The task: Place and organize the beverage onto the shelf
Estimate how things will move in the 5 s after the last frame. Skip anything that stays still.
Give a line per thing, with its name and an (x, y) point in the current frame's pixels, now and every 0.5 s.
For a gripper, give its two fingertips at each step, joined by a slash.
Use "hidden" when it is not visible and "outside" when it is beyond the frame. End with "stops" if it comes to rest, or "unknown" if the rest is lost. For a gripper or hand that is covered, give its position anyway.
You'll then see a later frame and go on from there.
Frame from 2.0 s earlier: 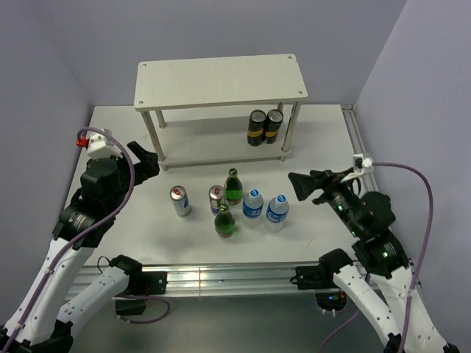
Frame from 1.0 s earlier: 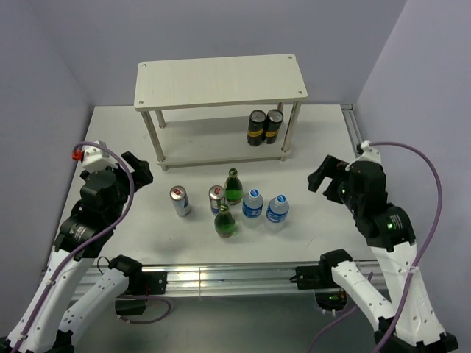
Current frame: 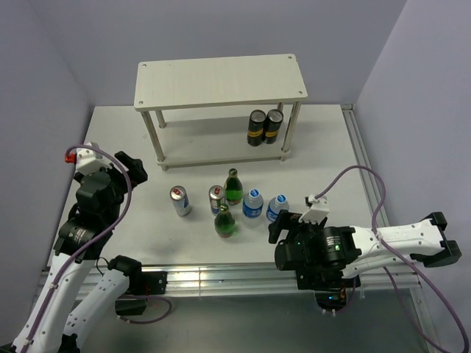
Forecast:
clear bottle with blue label: (277, 214) (277, 214) (278, 209) (279, 207) (282, 201) (285, 169) (275, 82) (279, 53) (282, 54) (285, 50) (286, 48)
robot's right gripper: (271, 225)/(297, 228) (272, 227)/(295, 232) (269, 211)/(291, 218) (265, 204)/(289, 210) (271, 199)/(287, 205) (269, 160)/(288, 164) (264, 76)/(287, 80) (272, 50)/(294, 54) (271, 56)/(291, 62) (269, 50)/(297, 60) (265, 72)/(293, 81)

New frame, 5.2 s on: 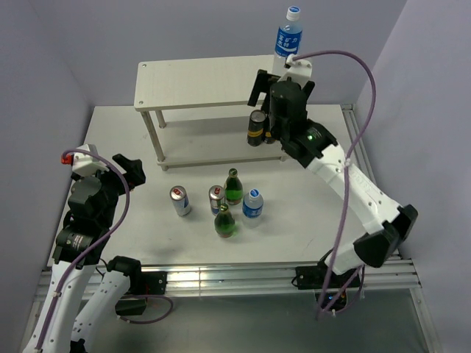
clear bottle with blue label: (252, 208) (252, 208) (252, 208) (254, 207) (257, 194) (257, 116) (256, 54) (254, 55) (254, 53) stops
robot's right gripper: (258, 87)/(289, 93) (257, 149)/(286, 151) (244, 209)/(269, 206) (242, 213)/(267, 212) (249, 203)/(266, 203) (250, 96)/(274, 99) (235, 57)/(258, 58) (243, 61)/(264, 63) (242, 52)/(271, 57) (239, 65)/(267, 68) (241, 78)/(271, 81)

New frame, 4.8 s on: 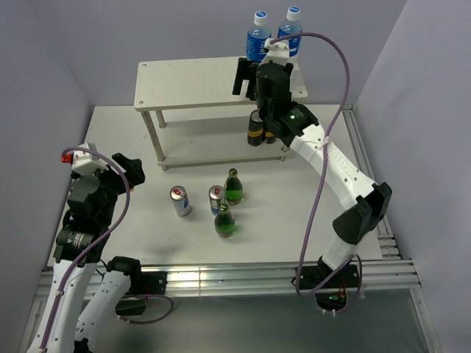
silver and blue can: (180, 201) (180, 201) (180, 201) (180, 201) (180, 200) (179, 197) (179, 194) (180, 179) (178, 143) (179, 138) (178, 138)
robot's left gripper: (112, 170)/(139, 160) (132, 172)/(157, 165) (169, 208)/(197, 202) (167, 220)/(193, 212) (168, 207)/(193, 199) (172, 200)/(196, 192) (173, 197)/(188, 192) (176, 179)/(190, 175) (170, 145)/(184, 141) (172, 142)/(186, 138) (167, 138)/(189, 132)
robot's right gripper: (239, 77)/(269, 79) (236, 133)/(265, 129) (247, 175)/(274, 170) (256, 183)/(283, 178) (258, 187)/(284, 183) (257, 189)/(282, 184) (255, 194)/(280, 189) (255, 195)/(280, 190) stops

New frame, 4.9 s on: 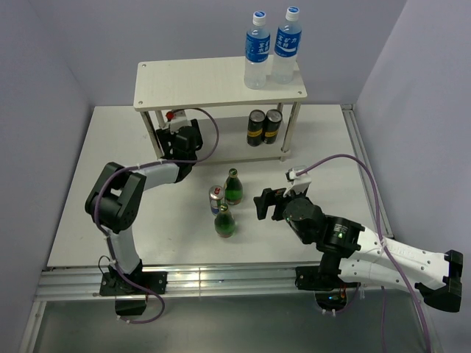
silver and blue can: (217, 201) (217, 201) (217, 201) (217, 201) (217, 201) (217, 200) (212, 195) (199, 183) (201, 150) (206, 134) (201, 132)
green glass bottle: (224, 221) (224, 221) (224, 221) (226, 221) (232, 220) (244, 215) stops
robot's left gripper: (167, 138)/(190, 132) (165, 140)/(189, 133) (173, 165)/(200, 161) (180, 205)/(206, 202) (193, 214)/(218, 214) (206, 206)/(231, 208) (203, 195)/(224, 195) (194, 184)/(209, 183) (194, 149)/(209, 148) (196, 133)/(210, 131) (191, 131)/(205, 129)

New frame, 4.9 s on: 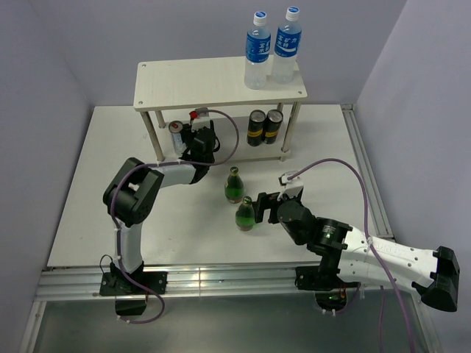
green glass bottle: (246, 215) (246, 215) (246, 215) (246, 215) (246, 215) (247, 214) (250, 212) (251, 211) (242, 202) (224, 184) (182, 110)
robot's left gripper: (191, 131)/(205, 129) (189, 139)/(209, 136) (187, 144)/(209, 140) (190, 170)/(214, 169) (214, 220)/(234, 231) (236, 223)/(256, 234) (242, 213)/(264, 222) (243, 205)/(264, 211) (241, 203)/(260, 209) (224, 196)/(244, 203) (166, 110)/(190, 107)

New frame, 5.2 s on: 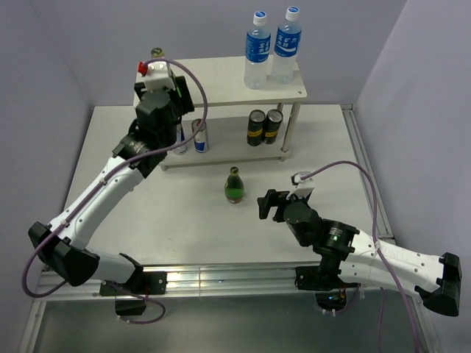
green glass bottle: (166, 81) (155, 66) (149, 64) (153, 63) (157, 65) stops
robot's left gripper: (161, 92)/(185, 88) (144, 75)/(167, 71) (139, 72)/(162, 68) (140, 72)/(169, 67) (147, 74)/(177, 70) (139, 72)/(172, 68) (153, 116)/(187, 117) (195, 205)/(217, 213) (217, 199)/(237, 207) (234, 185)/(253, 192) (229, 180)/(247, 185)

